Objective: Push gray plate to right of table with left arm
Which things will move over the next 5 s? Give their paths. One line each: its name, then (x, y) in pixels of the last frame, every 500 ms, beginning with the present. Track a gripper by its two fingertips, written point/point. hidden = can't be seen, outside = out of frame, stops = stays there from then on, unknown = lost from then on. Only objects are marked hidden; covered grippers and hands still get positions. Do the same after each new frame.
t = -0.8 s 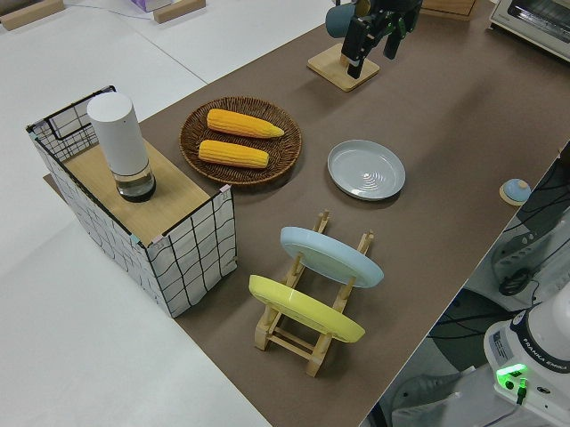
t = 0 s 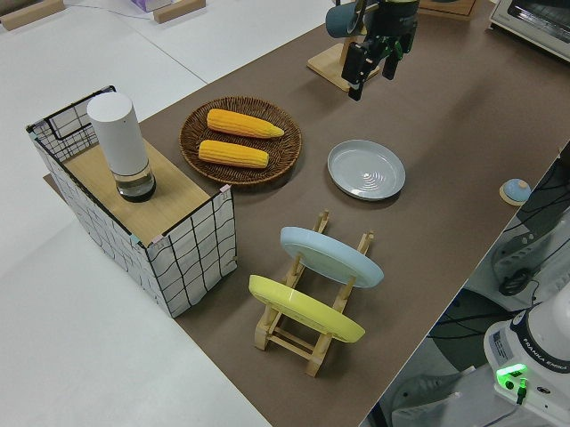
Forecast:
gray plate: (366, 170) (366, 170) (366, 170) (366, 170) (366, 170) (366, 170) (366, 170) (366, 170) (369, 167) (390, 147) (412, 131)
black robot gripper: (355, 99)/(388, 78) (347, 117)/(378, 96) (342, 141)/(373, 120) (338, 166)/(367, 144) (334, 187)/(362, 166) (335, 192)/(362, 170) (336, 196)/(362, 174) (340, 195)/(356, 180) (346, 189)/(351, 183) (372, 169)/(376, 164) (396, 153)/(400, 149)

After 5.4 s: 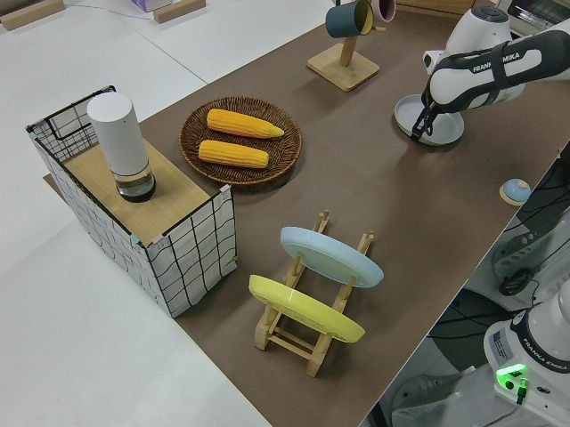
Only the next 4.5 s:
gray plate: (429, 119) (445, 108) (461, 96) (476, 85) stops
black robot gripper: (415, 140)/(419, 136) (433, 128)/(436, 125) (450, 117)/(454, 113) (466, 106)/(471, 102) (463, 110)/(475, 98) (459, 113)/(479, 93) (444, 106)/(464, 86) (419, 102)/(440, 82) (390, 99)/(413, 79) (366, 97)/(394, 77)

